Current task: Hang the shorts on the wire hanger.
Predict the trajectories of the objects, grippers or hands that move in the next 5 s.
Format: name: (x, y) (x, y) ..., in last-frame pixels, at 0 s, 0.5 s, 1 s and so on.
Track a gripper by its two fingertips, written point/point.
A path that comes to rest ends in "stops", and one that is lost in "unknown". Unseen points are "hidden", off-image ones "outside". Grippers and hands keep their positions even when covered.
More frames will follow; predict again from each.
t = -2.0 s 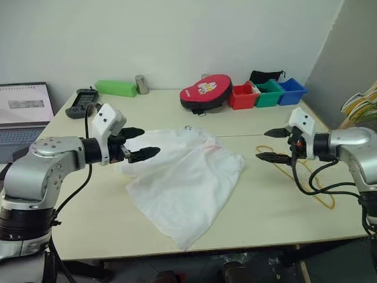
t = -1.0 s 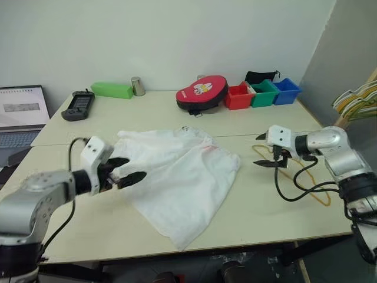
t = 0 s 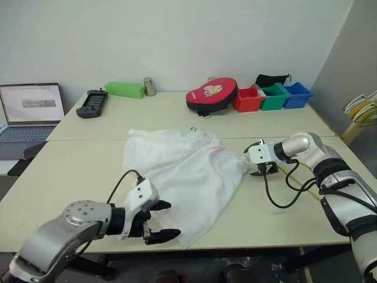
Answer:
white shorts: (185, 176) (179, 177) (178, 179) (178, 181) (178, 184) (172, 181) (172, 178) (173, 176) (174, 172) (183, 179) (176, 183)
left gripper: (171, 205)/(181, 232) (179, 213)/(184, 235) (164, 208)/(167, 223) (145, 200)/(147, 211) (126, 192)/(127, 198) (142, 189)/(145, 208) (147, 220)/(148, 242) (146, 218)/(147, 230) (147, 212)/(148, 216) (137, 206)/(138, 208) (127, 233)/(128, 236)
right gripper: (243, 153)/(249, 175) (234, 158)/(236, 172) (236, 172)/(237, 179) (238, 185)/(238, 190) (240, 198)/(239, 202) (229, 183)/(228, 186) (226, 179)/(225, 182) (227, 178)/(226, 181) (229, 177)/(228, 180) (239, 216)/(239, 219) (234, 204)/(233, 207)

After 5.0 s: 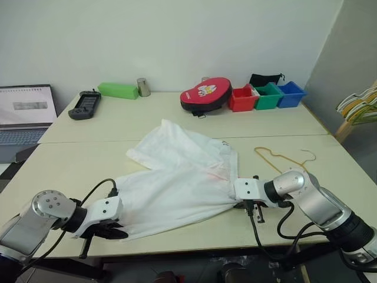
white shorts: (176, 183) (179, 185) (183, 184) (185, 182) (185, 180) (184, 177) (178, 171) (177, 175) (176, 179) (180, 185) (181, 192)
yellow wire hanger: (295, 172) (296, 172) (301, 173) (303, 173) (301, 174) (299, 174) stops
left gripper: (127, 233)/(128, 236) (126, 211)/(124, 230) (134, 211)/(133, 234) (138, 208)/(137, 228) (138, 200)/(138, 212) (137, 192)/(138, 195) (134, 179)/(134, 182) (129, 203)/(130, 205) (125, 226)/(125, 229) (127, 228)/(127, 231) (131, 225)/(130, 235)
right gripper: (234, 204)/(233, 207) (239, 192)/(246, 213) (235, 195)/(242, 219) (235, 195)/(242, 217) (238, 193)/(241, 206) (240, 190)/(241, 194) (232, 174)/(232, 177) (232, 189)/(232, 191) (233, 203)/(232, 206) (239, 221)/(238, 225) (240, 226)/(242, 239)

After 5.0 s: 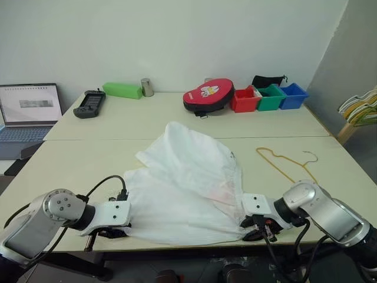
white shorts: (181, 192) (183, 193) (178, 195) (173, 197) (168, 198) stops
yellow wire hanger: (297, 173) (298, 173) (292, 170) (285, 168) (279, 165) (278, 165) (278, 165) (265, 125) (227, 101) (211, 97) (207, 98)
left gripper: (131, 225)/(130, 235) (144, 197)/(137, 228) (180, 173)/(180, 202) (201, 166)/(207, 192) (223, 158)/(233, 182) (222, 156)/(233, 180) (222, 153)/(232, 177) (186, 119)/(199, 139) (168, 104)/(180, 121) (174, 114)/(181, 132) (176, 126)/(182, 140)
right gripper: (240, 226)/(242, 239) (243, 195)/(248, 225) (260, 178)/(259, 198) (278, 176)/(277, 189) (296, 173)/(294, 179) (298, 174)/(297, 178) (300, 173)/(299, 176) (290, 129)/(290, 132) (260, 96)/(260, 98) (239, 85)/(239, 88) (237, 83)/(236, 90)

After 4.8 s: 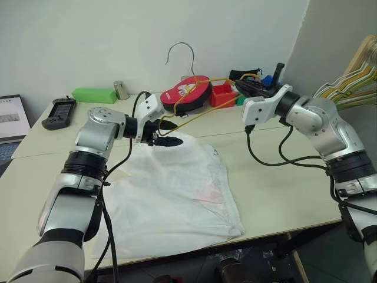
yellow wire hanger: (206, 96) (207, 102) (208, 107) (209, 121) (215, 136) (215, 134) (215, 131) (218, 131) (250, 152) (286, 199) (289, 219)
left gripper: (177, 126)/(183, 142) (175, 126)/(179, 137) (173, 127)/(175, 133) (173, 131)/(174, 134) (177, 133)/(178, 136) (177, 133)/(178, 136) (179, 129)/(180, 132) (182, 110)/(186, 128) (184, 128)/(192, 153) (185, 162)/(195, 187) (186, 173)/(196, 198)
right gripper: (235, 81)/(235, 85) (239, 85)/(236, 99) (243, 89)/(238, 113) (246, 101)/(239, 129) (252, 117)/(247, 140) (251, 127)/(249, 136) (250, 131)/(250, 134) (254, 135)/(254, 138) (278, 177)/(277, 180) (313, 249)/(311, 252) (318, 278)/(317, 281)

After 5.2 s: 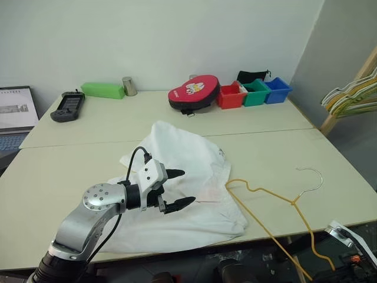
white shorts: (172, 195) (173, 194) (172, 193) (167, 191) (167, 191) (167, 191) (166, 191) (164, 191) (166, 191) stops
yellow wire hanger: (285, 218) (281, 223) (271, 219) (257, 216) (250, 208) (245, 197) (240, 190) (237, 188) (236, 175) (238, 162) (247, 163)
left gripper: (186, 173)/(196, 198) (184, 172)/(195, 198) (182, 174)/(192, 200) (181, 173)/(192, 200) (180, 172)/(190, 199) (180, 171)/(190, 197) (180, 170)/(190, 197) (180, 170)/(190, 197) (181, 169)/(191, 196) (182, 169)/(192, 195) (173, 153)/(183, 179)
right gripper: (313, 278)/(312, 281) (307, 282)/(306, 282) (297, 279)/(296, 282) (280, 275)/(279, 278) (267, 263)/(268, 266) (256, 247)/(257, 250) (249, 238)/(250, 240) (247, 234)/(248, 236) (247, 221)/(249, 222) (245, 203)/(246, 205) (257, 205)/(258, 208)

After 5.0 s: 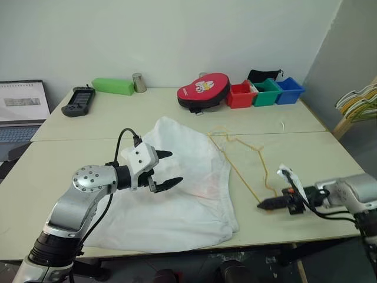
white shorts: (168, 192) (164, 192) (163, 191) (157, 191) (161, 192) stops
yellow wire hanger: (247, 163) (279, 216) (267, 211) (240, 191) (245, 199) (257, 197) (267, 210) (259, 215) (251, 207) (239, 195) (235, 179)
left gripper: (173, 153)/(183, 179) (173, 159)/(183, 183) (174, 159)/(184, 185) (174, 162)/(184, 187) (174, 160)/(183, 186) (171, 163)/(181, 189) (171, 165)/(181, 191) (171, 168)/(181, 194) stops
right gripper: (257, 205)/(258, 208) (310, 272)/(310, 275) (295, 272)/(295, 275) (269, 231)/(269, 233) (272, 252)/(272, 255) (277, 251)/(279, 254) (290, 268)/(290, 271) (282, 278)/(282, 281) (268, 264)/(269, 267) (249, 245)/(250, 248) (238, 221)/(239, 223)

